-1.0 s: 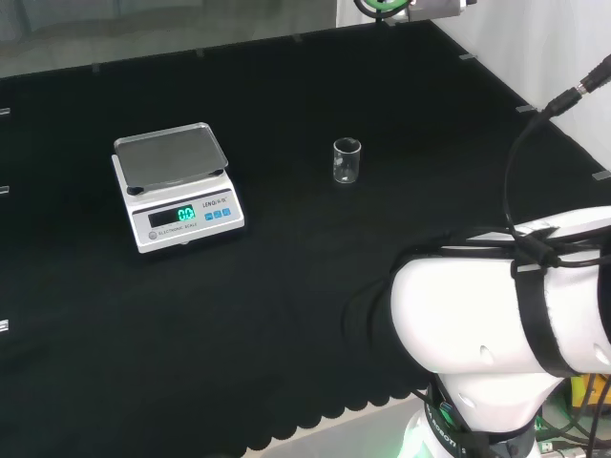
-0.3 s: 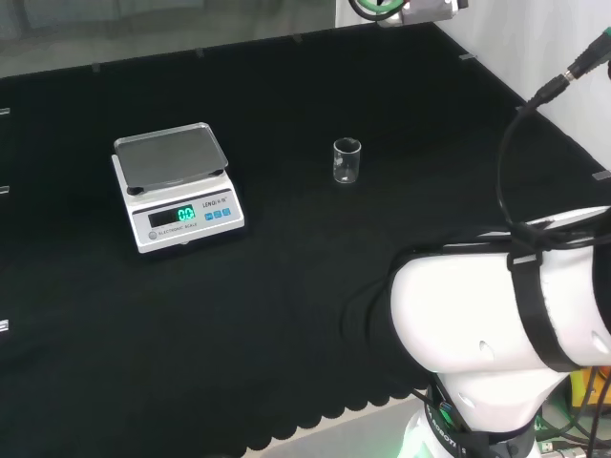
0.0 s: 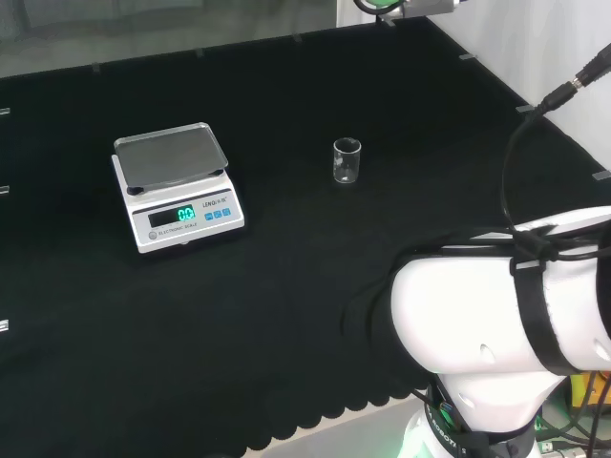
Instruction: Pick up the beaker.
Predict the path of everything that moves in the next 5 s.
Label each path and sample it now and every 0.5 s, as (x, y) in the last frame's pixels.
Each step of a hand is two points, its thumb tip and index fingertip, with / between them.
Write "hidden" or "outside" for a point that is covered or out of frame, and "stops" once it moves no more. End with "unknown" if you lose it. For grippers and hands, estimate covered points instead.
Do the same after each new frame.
white robot hand: outside outside (367, 42)/(284, 12) (368, 68)/(295, 42) (373, 93)/(306, 70) (368, 119)/(306, 98) (358, 141)/(300, 121) (359, 149)/(302, 132) (363, 154)/(310, 142) (361, 158)/(315, 153) (358, 163)/(318, 160)

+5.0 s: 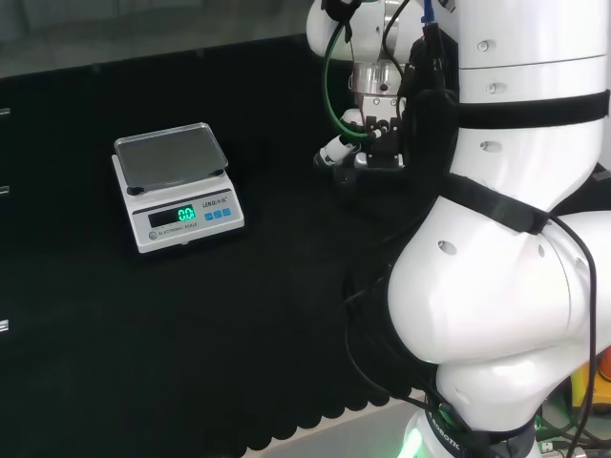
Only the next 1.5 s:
white robot hand: (358, 163)/(318, 160) (356, 165)/(329, 166) (355, 164)/(328, 164) (354, 162)/(327, 161)

